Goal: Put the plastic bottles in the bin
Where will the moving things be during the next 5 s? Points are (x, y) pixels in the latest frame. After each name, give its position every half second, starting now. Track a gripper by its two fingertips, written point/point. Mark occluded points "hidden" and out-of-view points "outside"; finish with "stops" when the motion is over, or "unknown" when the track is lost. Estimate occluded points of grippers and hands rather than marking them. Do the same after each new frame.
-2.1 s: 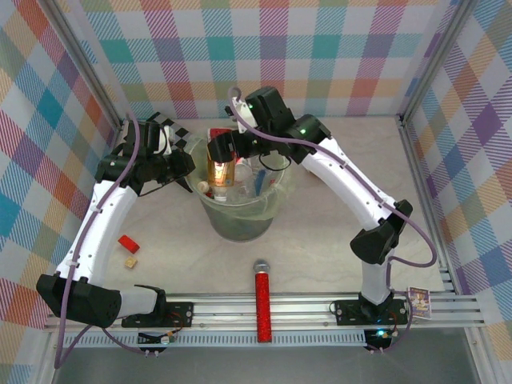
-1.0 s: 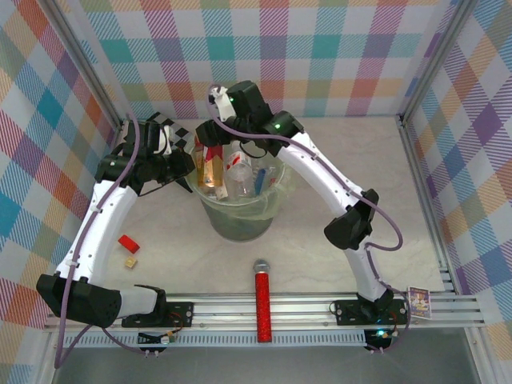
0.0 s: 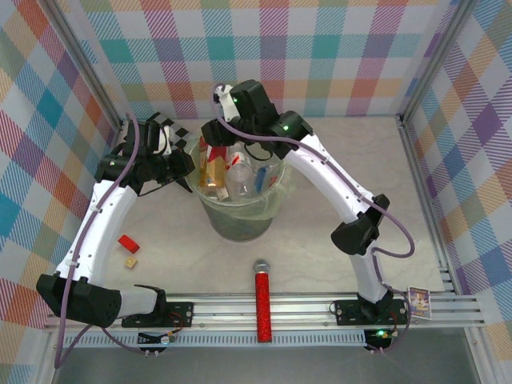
brown coffee bottle: hidden (328, 172) hidden (328, 172) (328, 172) (328, 172) (328, 171) (330, 165) (328, 150) (287, 134) (250, 133)
robot's right gripper: (207, 131)/(220, 126) (208, 134)/(223, 128) (213, 138)/(232, 130) (270, 119)/(293, 114) (317, 134)/(340, 151) (332, 154)/(338, 180) (329, 162)/(330, 186) (330, 168)/(331, 181) (336, 142)/(341, 155) (281, 107)/(293, 113) (239, 143)/(252, 141)

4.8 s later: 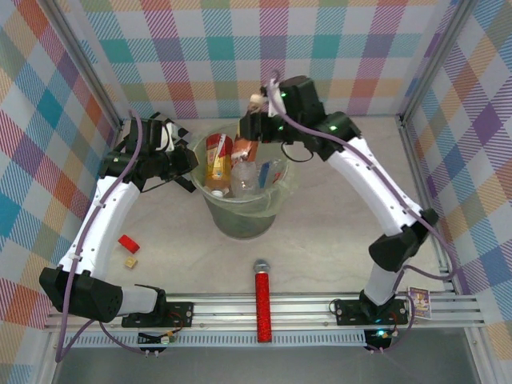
amber tea bottle with red and gold label: (218, 164) (218, 164) (218, 164) (218, 164) (218, 164) (218, 164) (221, 165) (224, 166) (228, 166) stops
brown coffee bottle: (249, 130) (252, 138) (254, 145) (253, 156) (254, 154) (255, 152) (258, 154) (249, 146) (258, 152) (266, 158) (266, 158)
clear bottle with red and white label: (244, 171) (244, 171) (244, 171) (244, 171) (244, 171) (244, 171) (246, 171) (250, 172) (253, 173) stops
clear bottle with blue label: (269, 174) (269, 174) (269, 174) (269, 174) (269, 174) (269, 174) (271, 174) (275, 174) (278, 175) stops
robot's left gripper: (194, 163)/(196, 162) (194, 163)/(196, 162) (194, 163)/(196, 162) (194, 163)/(196, 162) (194, 163)/(196, 162) (195, 163)/(196, 162) (197, 164)/(199, 163) (201, 165)/(203, 164) (206, 164)/(208, 163) (194, 157)/(218, 149) (125, 177)/(160, 168)
robot's right gripper: (242, 127)/(255, 127) (240, 148)/(257, 144) (242, 146)/(259, 139) (240, 152)/(260, 143) (244, 148)/(258, 142) (240, 145)/(257, 138) (256, 151)/(269, 145) (240, 138)/(250, 134) (238, 131)/(254, 125) (279, 131)/(298, 127) (334, 176)/(363, 178)

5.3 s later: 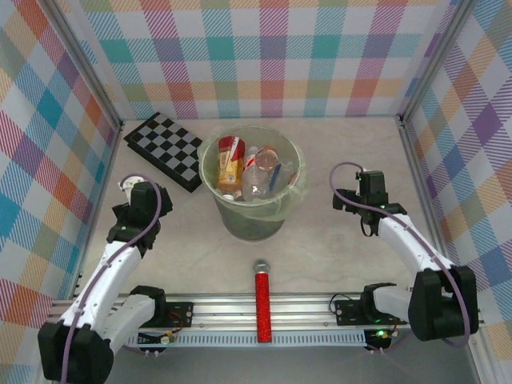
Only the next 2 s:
robot's left gripper: (126, 206)/(156, 194) (147, 200)/(175, 193) (153, 192)/(180, 186) (157, 191)/(184, 187) (157, 190)/(184, 185)
robot's right gripper: (340, 197)/(368, 200) (339, 192)/(366, 194) (337, 186)/(365, 186) stops

